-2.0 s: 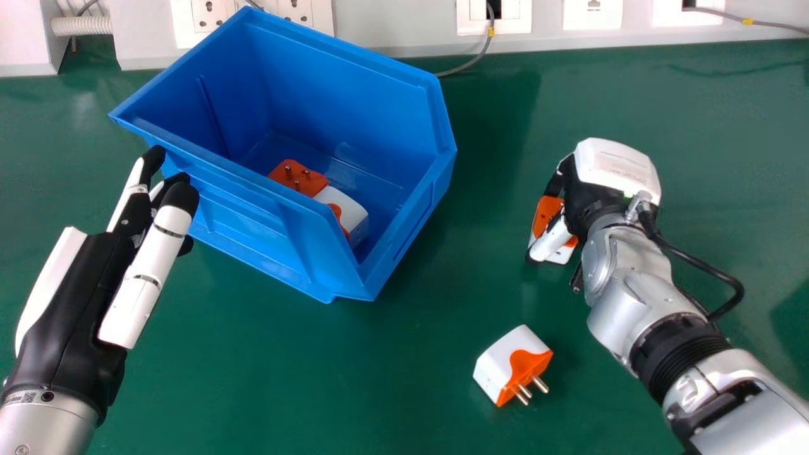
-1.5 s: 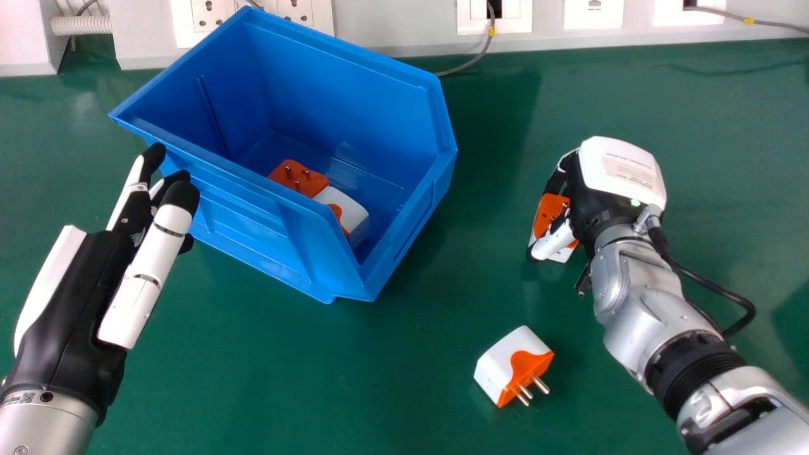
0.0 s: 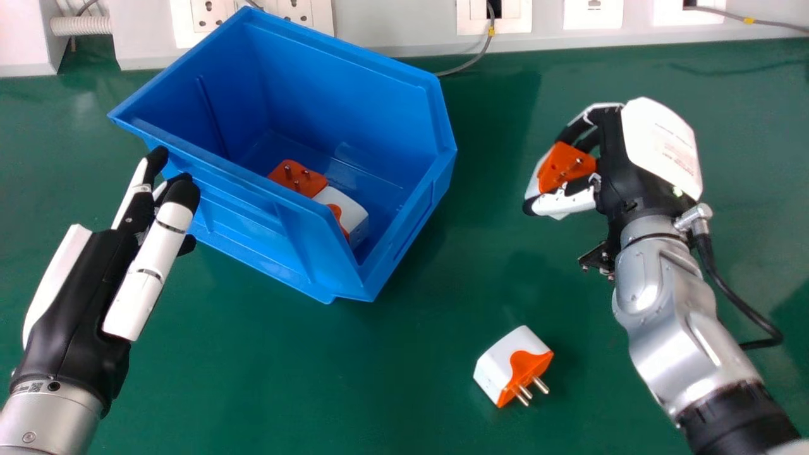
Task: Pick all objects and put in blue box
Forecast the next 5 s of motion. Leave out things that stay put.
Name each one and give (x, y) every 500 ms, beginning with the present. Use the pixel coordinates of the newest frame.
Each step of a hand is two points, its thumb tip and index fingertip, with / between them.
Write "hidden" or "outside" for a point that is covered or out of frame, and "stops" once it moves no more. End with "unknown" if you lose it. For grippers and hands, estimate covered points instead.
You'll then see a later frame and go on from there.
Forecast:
white and orange plug adapter: (562, 179) (515, 183) (468, 187) (423, 188) (388, 179) (353, 170) (347, 173) (347, 178) (338, 184) (338, 193) (344, 197)
left robot hand: (186, 188)/(159, 154) (191, 188)/(163, 153) (197, 187)/(167, 152) (200, 189)/(169, 153) (193, 197)/(162, 161) (187, 205)/(156, 169) (161, 230)/(130, 191) (136, 248)/(108, 206) stops
right robot hand: (528, 207)/(556, 144) (483, 217)/(509, 143) (438, 226)/(461, 141) (397, 232)/(416, 140) (371, 222)/(376, 136) (345, 211)/(337, 133) (341, 216)/(329, 139) (344, 221)/(330, 144) (341, 225)/(318, 152) (344, 235)/(316, 163) (350, 233)/(311, 136)

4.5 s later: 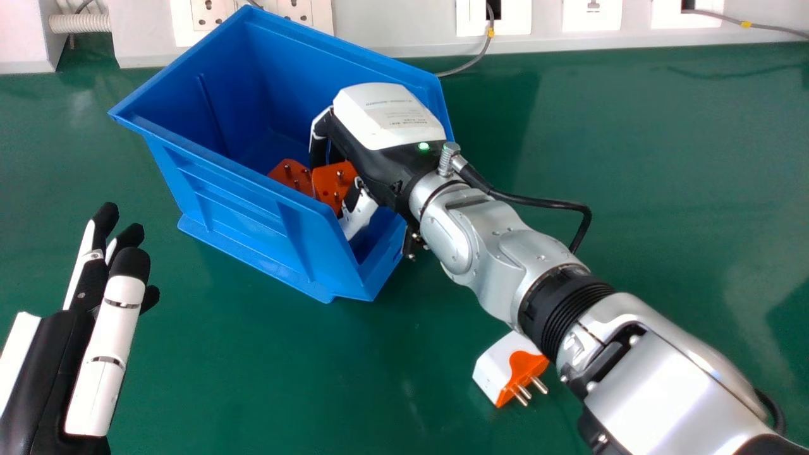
white and orange plug adapter: (338, 193) (344, 197) (346, 196) (350, 194) (355, 195) (354, 195) stops
left robot hand: (134, 255)/(110, 210) (134, 254)/(110, 207) (139, 254)/(113, 206) (143, 251)/(114, 201) (147, 246)/(117, 197) (146, 243)/(117, 195) (138, 243)/(113, 197) (129, 244)/(109, 200) (123, 241)/(102, 197) (123, 239)/(102, 194) (123, 235)/(103, 190)
right robot hand: (344, 235)/(316, 163) (350, 233)/(311, 136) (351, 231)/(308, 111) (354, 213)/(311, 63) (374, 182)/(337, 13) (409, 194)/(398, 14) (448, 275)/(475, 85) (487, 356)/(552, 157) (482, 418)/(554, 231) (467, 426)/(546, 263) (474, 423)/(547, 275)

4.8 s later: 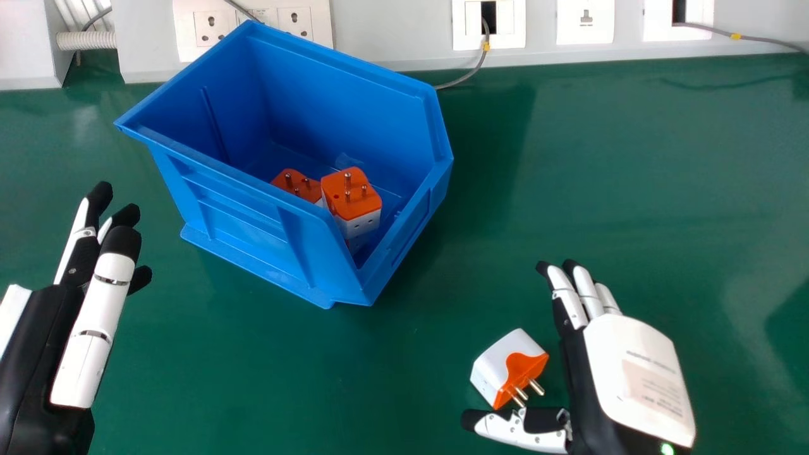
left robot hand: (124, 235)/(104, 190) (122, 235)/(101, 190) (119, 234)/(99, 190) (119, 231)/(99, 188) (120, 227)/(99, 185) (119, 225)/(98, 183) (119, 224)/(98, 182) (117, 224)/(97, 183) (116, 222)/(95, 183) (117, 219)/(97, 179) (119, 217)/(99, 177)
right robot hand: (468, 418)/(542, 267) (483, 430)/(553, 287) (498, 442)/(564, 308) (485, 428)/(549, 302) (478, 422)/(544, 298) (466, 413)/(532, 294) (456, 410)/(520, 295) (456, 416)/(515, 298) (464, 423)/(518, 302) (469, 431)/(519, 310) (473, 437)/(518, 315)

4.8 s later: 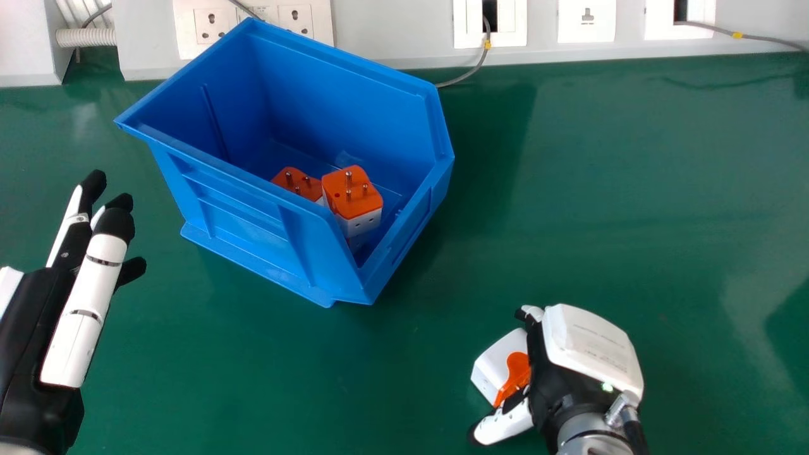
white and orange plug adapter: (509, 368) (508, 368) (507, 368) (506, 368) (506, 368) (502, 373) (499, 370) (498, 364) (496, 347) (493, 301) (489, 234)
right robot hand: (473, 436)/(520, 315) (472, 439)/(515, 315) (472, 441)/(511, 316) (471, 443)/(505, 315) (470, 443)/(495, 312) (468, 437)/(482, 337) (468, 420)/(480, 342) (467, 409)/(482, 336) (462, 391)/(480, 320) (453, 347)/(476, 272) (443, 282)/(471, 200)

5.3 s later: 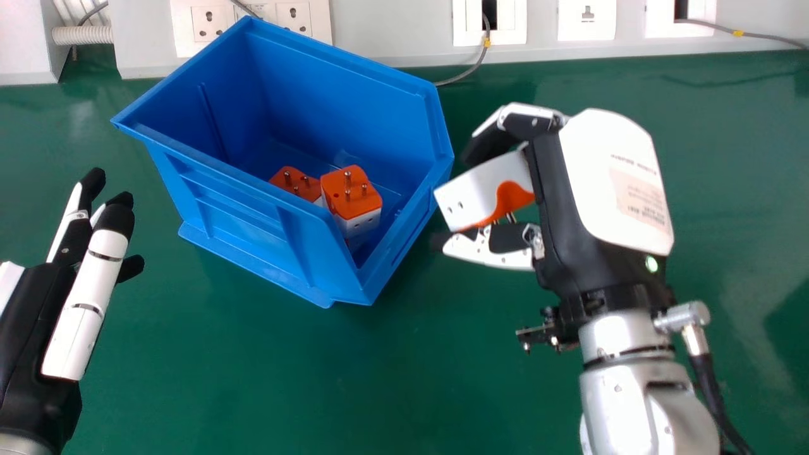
white and orange plug adapter: (351, 201) (351, 198) (351, 198) (353, 197) (354, 197) (353, 197) (356, 196) (367, 191) stops
white and orange plug adapter: (487, 193) (442, 148) (394, 115) (348, 121) (322, 138) (330, 158) (327, 161) (325, 178) stops
left robot hand: (119, 212)/(97, 174) (124, 215)/(101, 173) (128, 222)/(105, 179) (131, 222)/(107, 178) (142, 225)/(118, 181) (150, 226)/(127, 184) (152, 227)/(129, 186) (155, 224)/(132, 185) (158, 222)/(132, 183) (158, 226)/(128, 184) (145, 229)/(117, 187)
right robot hand: (436, 243)/(468, 157) (399, 198)/(426, 110) (360, 167)/(374, 81) (325, 176)/(325, 97) (312, 191)/(296, 111) (328, 207)/(303, 132) (329, 208)/(300, 127) (337, 216)/(294, 98) (343, 216)/(290, 53) (354, 195)/(315, 23) (414, 220)/(438, 53)

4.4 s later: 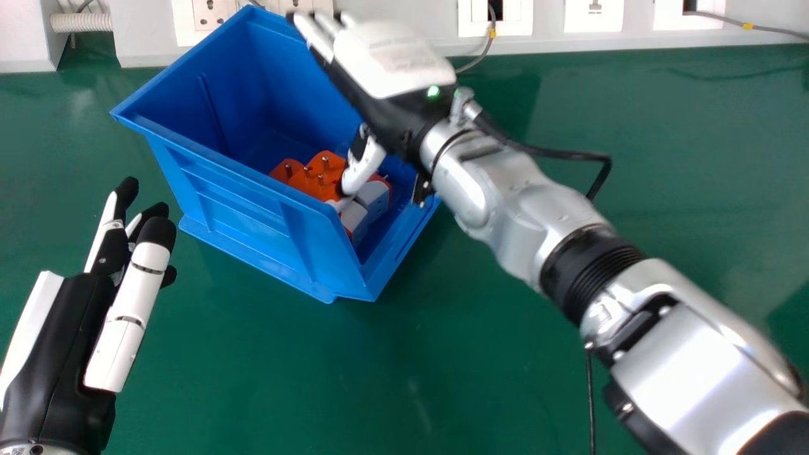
left robot hand: (161, 225)/(130, 183) (147, 228)/(119, 187) (134, 231)/(108, 190) (121, 234)/(97, 193) (106, 232)/(86, 195) (90, 229)/(74, 196) (89, 241)/(73, 205) (90, 256)/(73, 216) (116, 255)/(97, 211) (133, 252)/(110, 207) (135, 259)/(110, 212)
right robot hand: (343, 190)/(291, 16) (402, 215)/(414, 47) (462, 240)/(537, 78) (522, 265)/(660, 109) (604, 244)/(675, 147) (686, 223)/(690, 185) (706, 215)/(696, 184) (710, 209)/(701, 173) (707, 202)/(701, 164) (703, 198)/(700, 160) (700, 206)/(699, 168)

